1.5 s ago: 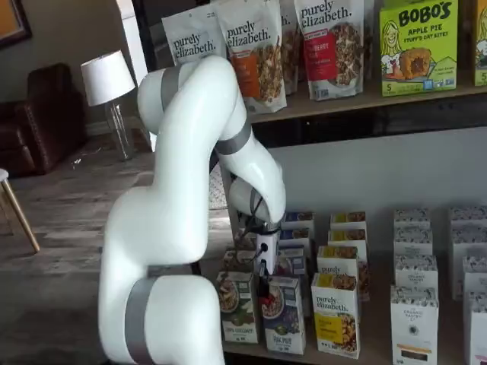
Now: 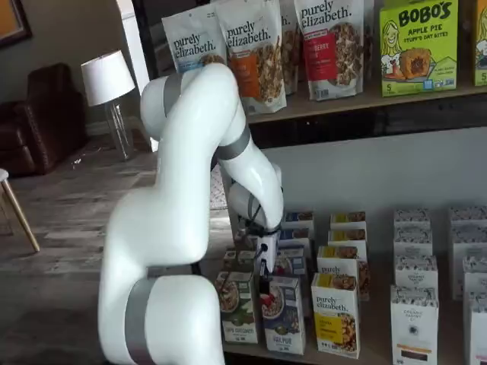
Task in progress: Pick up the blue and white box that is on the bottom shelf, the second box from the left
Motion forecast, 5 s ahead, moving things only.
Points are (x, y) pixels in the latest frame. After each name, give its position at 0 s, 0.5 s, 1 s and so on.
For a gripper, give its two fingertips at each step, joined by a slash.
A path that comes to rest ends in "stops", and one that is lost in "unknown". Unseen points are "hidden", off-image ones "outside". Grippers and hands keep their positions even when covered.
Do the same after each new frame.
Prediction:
gripper: (264, 290)/(270, 266) (268, 290)/(273, 266) (272, 290)/(277, 266) (275, 292)/(280, 269) (277, 296)/(281, 272) (278, 299)/(282, 276) (279, 301)/(283, 278) (280, 301)/(284, 282) (280, 301)/(284, 284) (280, 299)/(282, 287) (276, 300)/(278, 287)

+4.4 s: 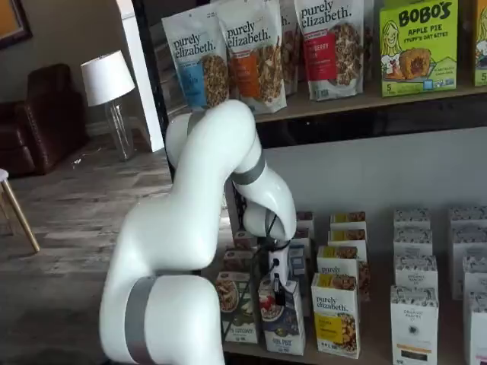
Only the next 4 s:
blue and white Flax Plus box: (282, 316) (279, 316) (275, 318) (270, 320) (262, 320) (252, 313) (241, 300) (239, 294) (236, 288)
gripper: (280, 299)/(282, 287) (277, 299)/(279, 287) (273, 301)/(276, 288) (268, 303)/(271, 290) (259, 301)/(262, 288) (249, 295)/(253, 281) (236, 285)/(240, 270) (230, 275)/(234, 260) (229, 267)/(234, 253)

